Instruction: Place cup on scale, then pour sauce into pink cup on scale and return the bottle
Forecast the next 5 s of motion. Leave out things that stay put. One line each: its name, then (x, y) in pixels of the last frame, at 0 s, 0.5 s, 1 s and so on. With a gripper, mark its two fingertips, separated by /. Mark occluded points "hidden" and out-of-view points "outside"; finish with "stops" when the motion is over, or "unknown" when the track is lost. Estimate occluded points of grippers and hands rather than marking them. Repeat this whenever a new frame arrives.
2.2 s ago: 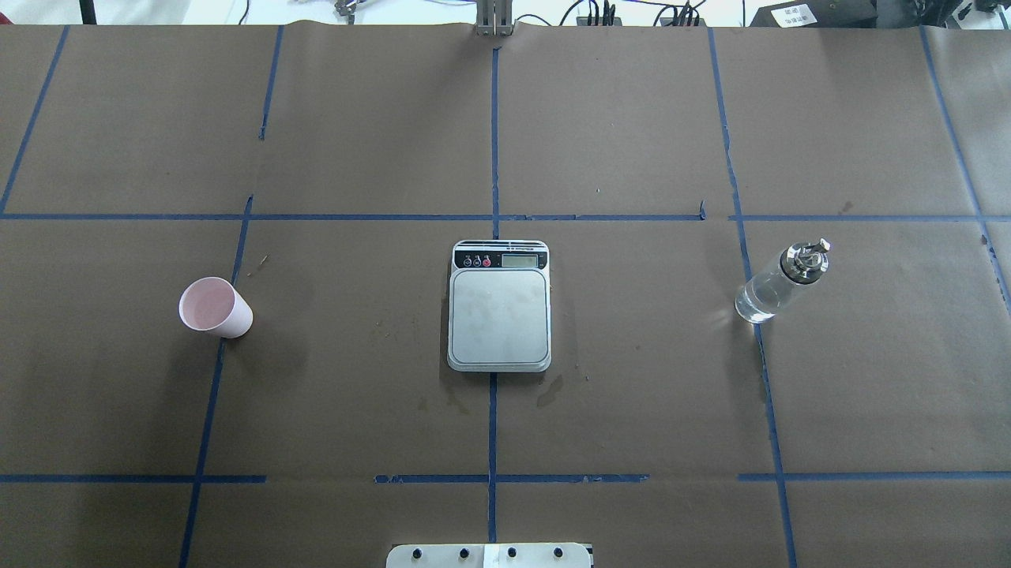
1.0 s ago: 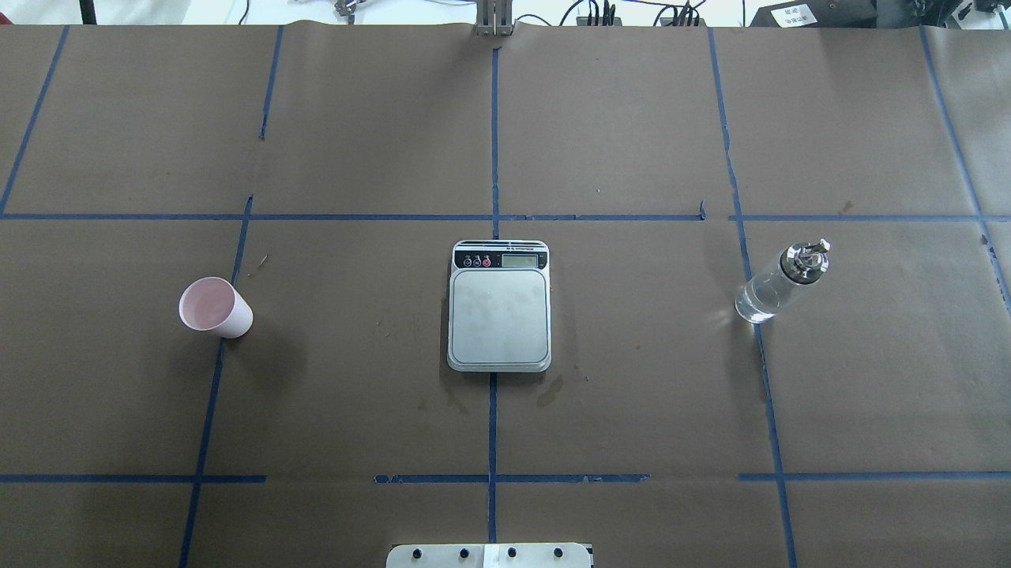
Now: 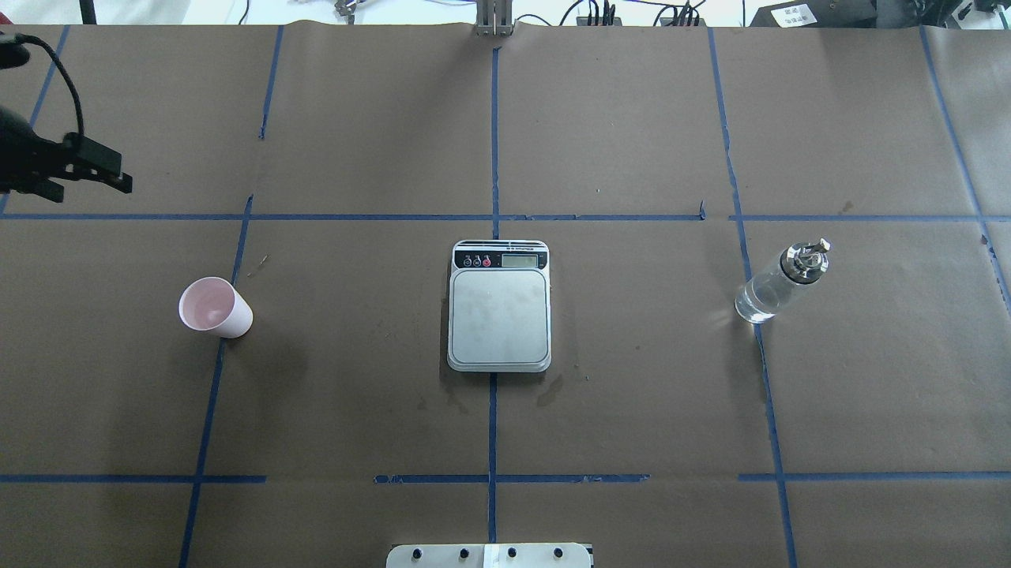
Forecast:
pink cup: (215, 308) (215, 308) (215, 308) (215, 308) (215, 309) (214, 312) (247, 295) (355, 272) (488, 281) (495, 289) (502, 297)
robot's left gripper: (60, 192)/(125, 185) (134, 264)/(195, 247) (153, 303)/(213, 287) (151, 322)/(211, 307) (162, 323)/(204, 313) (185, 319)/(187, 318) (218, 301)/(220, 300) (382, 263)/(384, 262) (465, 300)/(467, 299) (476, 310)/(477, 309) (477, 310)/(479, 309)

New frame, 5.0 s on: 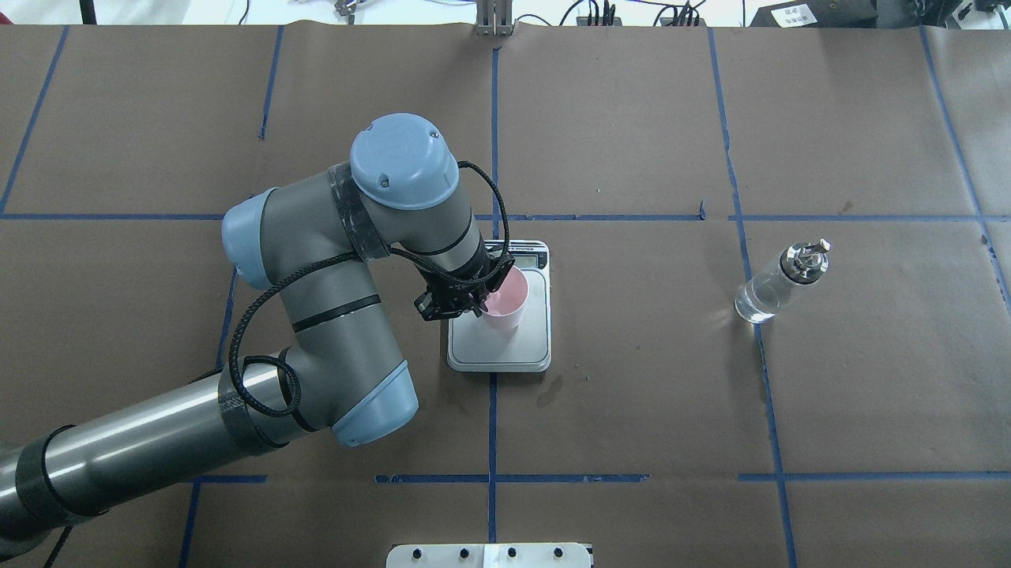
robot's left gripper: (477, 310)/(479, 309) (468, 314)/(485, 304) (439, 319)/(501, 284) (361, 284)/(432, 254) (283, 236)/(357, 211) (235, 221)/(312, 201) (141, 205)/(219, 208) (25, 177)/(100, 204) outside/(74, 197) stops
robot's right gripper: outside outside outside outside (913, 291)/(991, 304) (796, 335)/(870, 346) (767, 327)/(834, 333) (760, 308)/(824, 308) (754, 299)/(818, 297) (756, 297)/(819, 295) (745, 294)/(807, 292)

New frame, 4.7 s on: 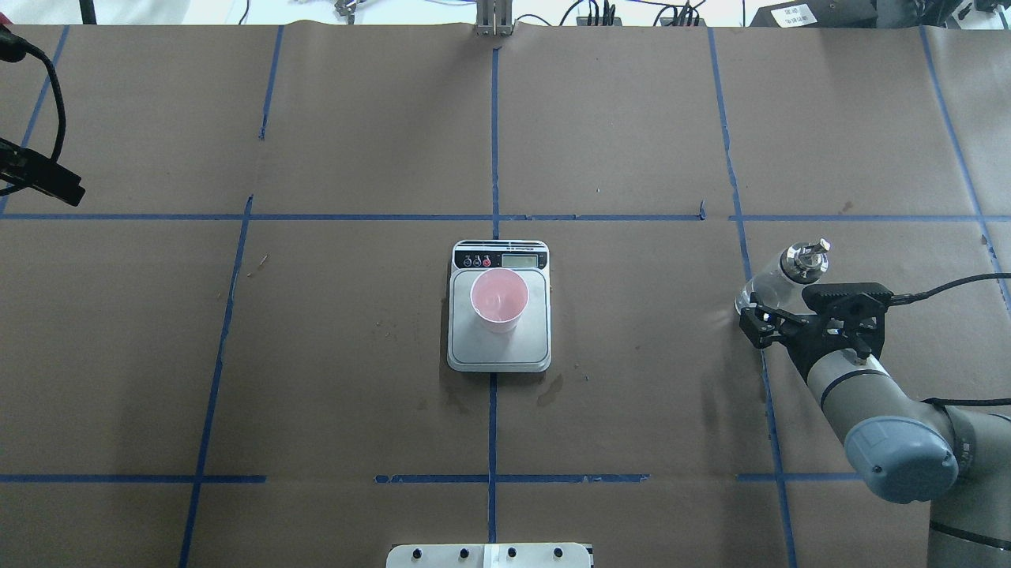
clear bottle with metal spout: (780, 284) (780, 284) (782, 282) (783, 277) (773, 261) (761, 240) (736, 216) (710, 198) (654, 192) (633, 217) (630, 221)
robot's left gripper: outside/(75, 195) (1, 165)/(77, 193) (2, 164)/(77, 193) (1, 164)/(77, 193) (2, 164)/(78, 192) outside/(70, 191) outside/(13, 187) outside outside outside outside
robot's right gripper: (749, 295)/(811, 293) (745, 294)/(807, 291) (749, 291)/(811, 288) (750, 285)/(810, 282) (748, 267)/(793, 261) (722, 243)/(768, 234) (702, 230)/(750, 216) (688, 210)/(734, 185) (638, 209)/(673, 178) (628, 231)/(652, 201) (631, 233)/(644, 204)

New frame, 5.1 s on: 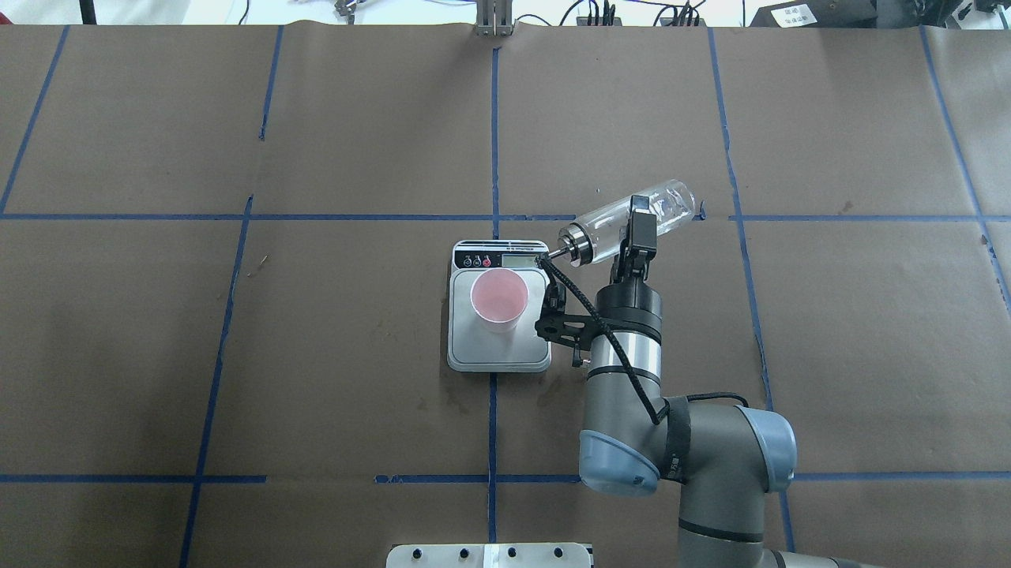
clear bottle with metal spout: (629, 222) (622, 215) (618, 206) (616, 201) (614, 196) (612, 198) (611, 206) (607, 216) (601, 231) (631, 246) (649, 256)
robot's right gripper: (629, 231)/(639, 202) (626, 223)/(627, 195) (623, 213)/(616, 186) (622, 206)/(610, 179) (624, 201)/(609, 175) (622, 203)/(612, 177) (619, 212)/(617, 185) (611, 224)/(618, 197) (596, 237)/(622, 213) (619, 245)/(662, 225) (623, 252)/(668, 235)

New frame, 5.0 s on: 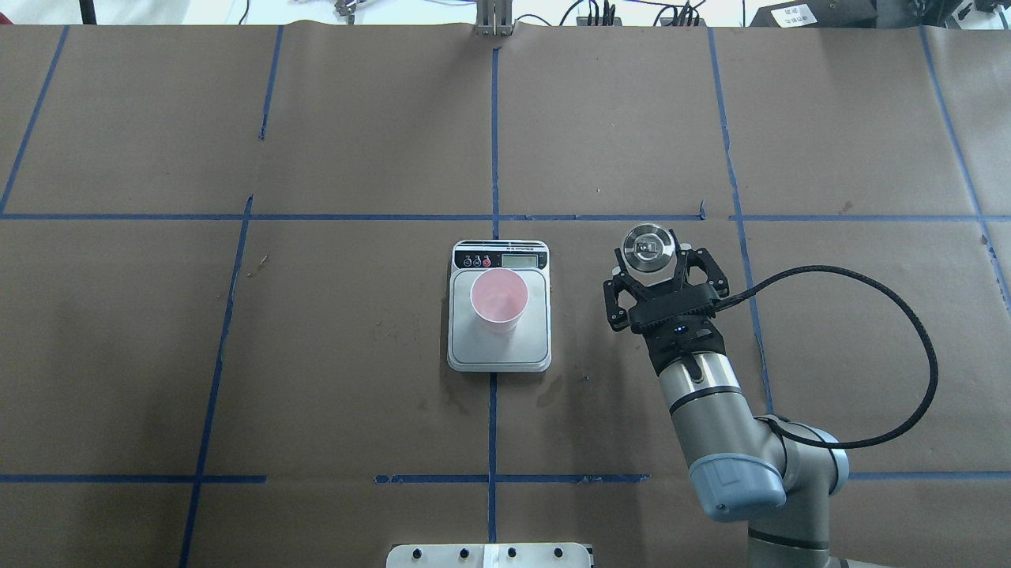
clear bottle with metal spout: (649, 256) (708, 247) (749, 250) (782, 256) (790, 262) (788, 263) (786, 264) (785, 265) stops
robot's right gripper: (623, 252)/(668, 235) (673, 247)/(717, 236) (725, 253)/(768, 247) (752, 253)/(793, 254) (761, 263)/(803, 264) (757, 266)/(799, 266) (753, 266)/(795, 266) (754, 267)/(796, 268) (754, 268)/(797, 268) (751, 269)/(800, 269) (746, 276)/(807, 275)

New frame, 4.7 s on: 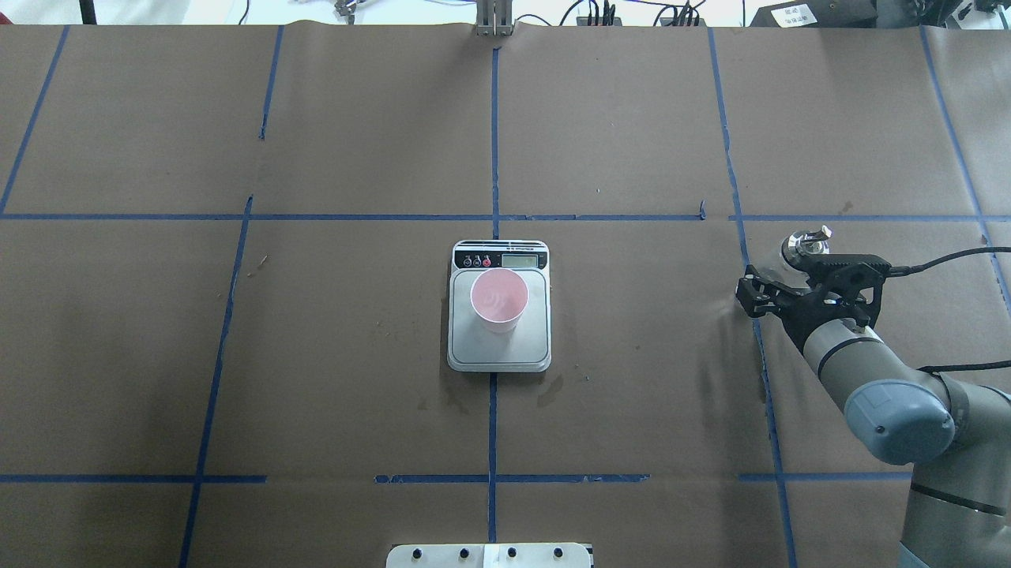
robot's right gripper: (750, 270)/(802, 270) (748, 282)/(811, 281) (756, 327)/(824, 324) (778, 345)/(856, 341) (854, 281)/(934, 267) (984, 217)/outside outside outside outside outside outside

